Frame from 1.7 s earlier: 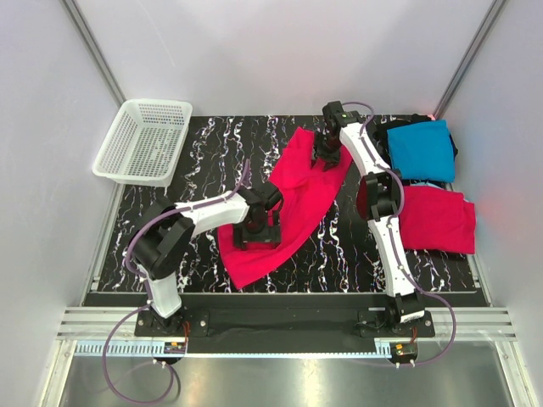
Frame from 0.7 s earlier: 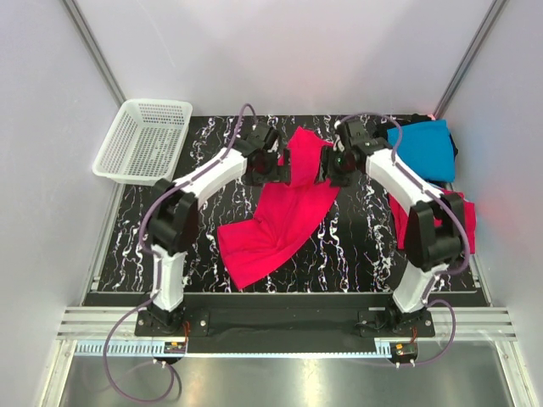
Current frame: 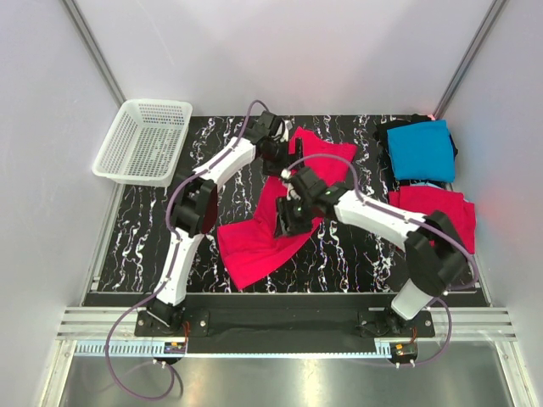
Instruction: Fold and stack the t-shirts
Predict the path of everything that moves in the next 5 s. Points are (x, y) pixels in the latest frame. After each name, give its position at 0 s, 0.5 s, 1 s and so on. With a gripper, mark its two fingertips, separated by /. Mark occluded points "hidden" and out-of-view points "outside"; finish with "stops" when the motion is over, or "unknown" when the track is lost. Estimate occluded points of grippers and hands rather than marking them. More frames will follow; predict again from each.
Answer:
red t-shirt: (287, 208) (286, 208) (284, 209) (281, 210) (279, 210) (279, 209) (278, 209) (278, 209) (276, 210) (273, 211) (274, 214)
robot's left gripper: (284, 177)/(307, 173) (283, 191)/(304, 187) (283, 192)/(305, 188) (272, 186)/(296, 181) (261, 184)/(284, 178) (264, 183)/(286, 177) (270, 173)/(293, 169) (268, 154)/(292, 151) (268, 167)/(291, 164) (256, 165)/(279, 160) (246, 164)/(269, 158)
robot's right gripper: (276, 237)/(288, 235) (279, 249)/(289, 249) (279, 254)/(287, 254) (287, 256)/(295, 256) (304, 248)/(311, 248) (304, 245)/(311, 245) (285, 249)/(293, 248) (276, 263)/(289, 261) (270, 271)/(282, 268) (274, 270)/(284, 269) (289, 277)/(298, 277)

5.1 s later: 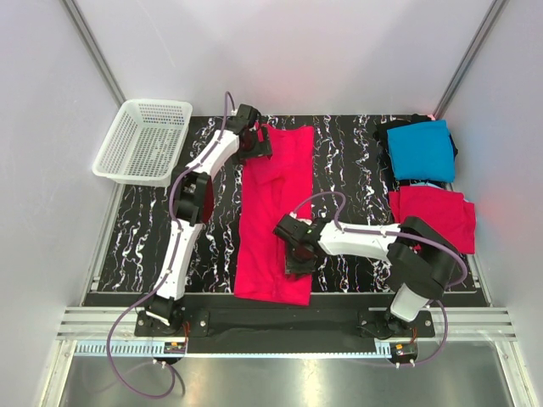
red t-shirt: (275, 215) (279, 214) (280, 214) (280, 214) (280, 214) (280, 214) (280, 214) (280, 210) (281, 200) (281, 194) (280, 190)
robot's left gripper: (246, 164)/(269, 157) (244, 155)/(267, 149) (228, 157)/(253, 149) (242, 178)/(266, 171) (260, 174)/(283, 166) (252, 197)/(278, 192) (246, 200)/(272, 197) (249, 202)/(274, 199) (251, 192)/(276, 190) (239, 175)/(263, 169) (243, 172)/(267, 167)
robot's right gripper: (290, 277)/(299, 277) (291, 256)/(311, 253) (307, 194)/(326, 196) (307, 171)/(307, 171) (303, 168)/(303, 168) (305, 183)/(320, 185) (294, 192)/(308, 192) (292, 202)/(305, 203) (284, 190)/(296, 191) (293, 172)/(305, 173) (294, 172)/(306, 173)

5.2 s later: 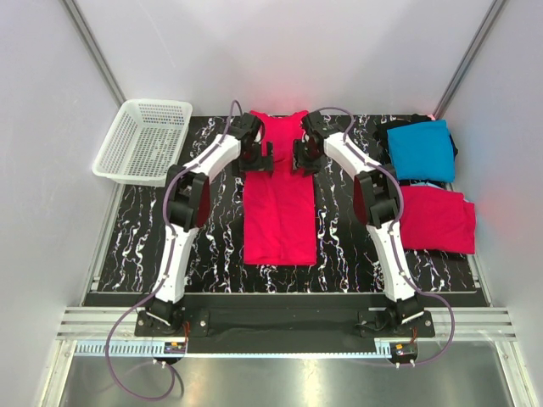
red t-shirt: (280, 188) (280, 189) (281, 191) (281, 191) (281, 191) (281, 191) (281, 193) (280, 197) (279, 201) (281, 204) (283, 205)
robot's left gripper: (248, 178)/(272, 175) (246, 179)/(272, 176) (248, 239)/(271, 234) (257, 243)/(277, 241) (233, 249)/(256, 246) (249, 247)/(261, 245) (266, 254)/(277, 252) (267, 259)/(279, 258) (255, 267)/(267, 266) (249, 268)/(264, 267) (239, 267)/(257, 265)
robot's right gripper: (292, 174)/(304, 175) (294, 167)/(307, 167) (309, 241)/(309, 241) (310, 240)/(310, 240) (306, 244)/(306, 244) (303, 247)/(306, 247) (301, 246)/(305, 246) (294, 254)/(297, 254) (299, 264)/(301, 264) (304, 270)/(312, 270) (310, 268)/(322, 269)

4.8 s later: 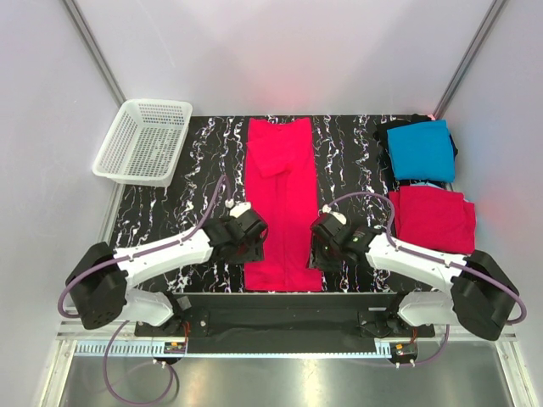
robot's left gripper: (244, 261)/(261, 260) (235, 279)/(253, 276) (243, 283)/(261, 278) (244, 283)/(259, 279) (246, 285)/(248, 284) (248, 284)/(248, 284) (244, 284)/(254, 281) (250, 283)/(250, 283) (247, 283)/(247, 283) (245, 274)/(245, 274) (243, 262)/(243, 262)
robot's right gripper: (308, 266)/(320, 267) (316, 276)/(329, 279) (312, 282)/(324, 285) (313, 284)/(318, 285) (314, 284)/(317, 285) (313, 284)/(314, 284) (306, 281)/(315, 284) (309, 283)/(313, 284) (312, 283)/(312, 283) (308, 274)/(308, 274) (307, 263)/(307, 263)

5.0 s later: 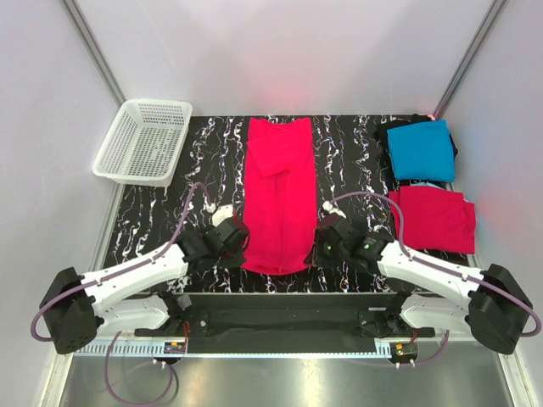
red t-shirt: (279, 197) (279, 180) (281, 172) (280, 166) stops
robot's left gripper: (243, 260)/(243, 260) (235, 222)/(235, 222) (250, 176)/(250, 176) (242, 168)/(254, 165) (232, 160)/(246, 155) (242, 160)/(247, 158) (252, 164)/(252, 164) (253, 169)/(253, 169) (254, 176)/(254, 176) (255, 166)/(255, 166) (260, 163)/(260, 163)
robot's right gripper: (307, 261)/(307, 261) (312, 218)/(312, 218) (311, 181)/(311, 181) (303, 160)/(313, 161) (299, 146)/(308, 147) (306, 166)/(310, 167) (304, 156)/(304, 156) (301, 160)/(301, 160) (301, 161)/(301, 161) (300, 164)/(300, 164) (299, 165)/(299, 165)

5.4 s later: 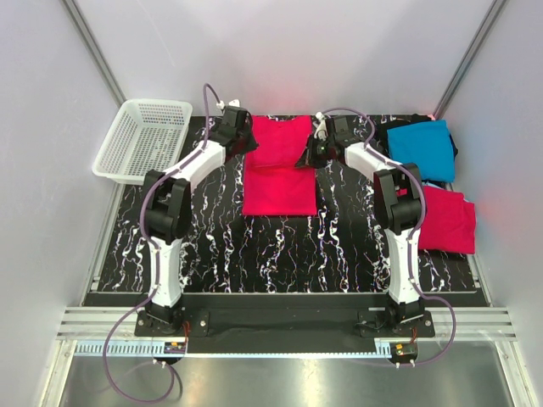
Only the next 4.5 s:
robot's left gripper: (256, 146)/(256, 146) (255, 160)/(255, 160) (255, 162)/(255, 162) (255, 170)/(255, 170) (256, 169)/(260, 168) (257, 159)/(263, 157) (254, 162)/(261, 159) (243, 160)/(250, 157) (228, 180)/(241, 174) (238, 212)/(250, 206)
robot's right gripper: (297, 167)/(297, 167) (294, 167)/(294, 167) (294, 167)/(294, 167) (294, 168)/(294, 168) (292, 166)/(296, 166) (293, 170)/(295, 170) (291, 168)/(295, 169) (294, 166)/(299, 167) (310, 179)/(325, 182) (312, 208)/(327, 211)

